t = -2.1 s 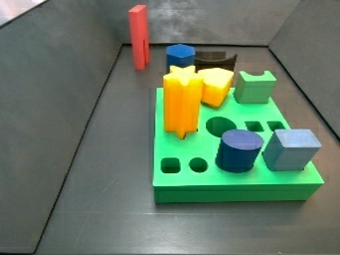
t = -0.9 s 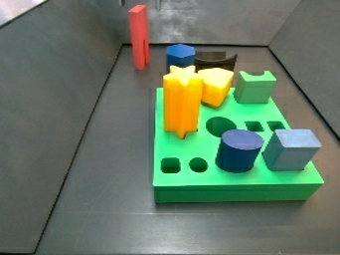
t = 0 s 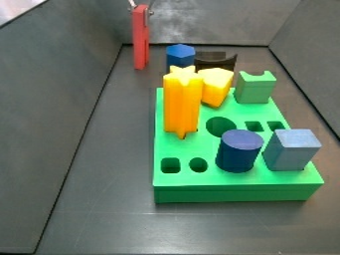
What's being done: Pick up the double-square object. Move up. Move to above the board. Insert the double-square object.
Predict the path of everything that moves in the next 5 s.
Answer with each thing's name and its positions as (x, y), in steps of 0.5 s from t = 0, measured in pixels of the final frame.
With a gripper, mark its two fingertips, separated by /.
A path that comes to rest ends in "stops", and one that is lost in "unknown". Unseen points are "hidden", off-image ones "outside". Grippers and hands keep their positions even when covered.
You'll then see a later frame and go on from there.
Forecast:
red double-square peg: (141, 37) (140, 36) (140, 33) (138, 22) (137, 10) (134, 4) (137, 3) (144, 7) (156, 10) (170, 11) (190, 13)
gripper: (149, 26)/(136, 24) (150, 24)/(136, 22) (148, 23)/(134, 21) (148, 4)/(133, 2) outside outside outside outside outside outside outside

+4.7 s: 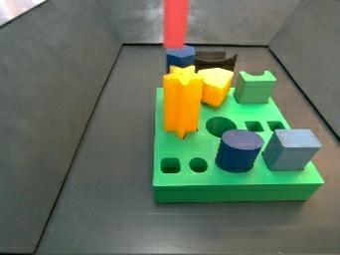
red double-square peg: (176, 12) (200, 14) (224, 16) (236, 17) (248, 19) (275, 28) (283, 36) (291, 45) (295, 60) (289, 76) (288, 83)
gripper: outside outside outside outside outside outside outside (317, 21)/(286, 13) (314, 50)/(293, 38) (300, 71)/(288, 56) (300, 77)/(289, 63)

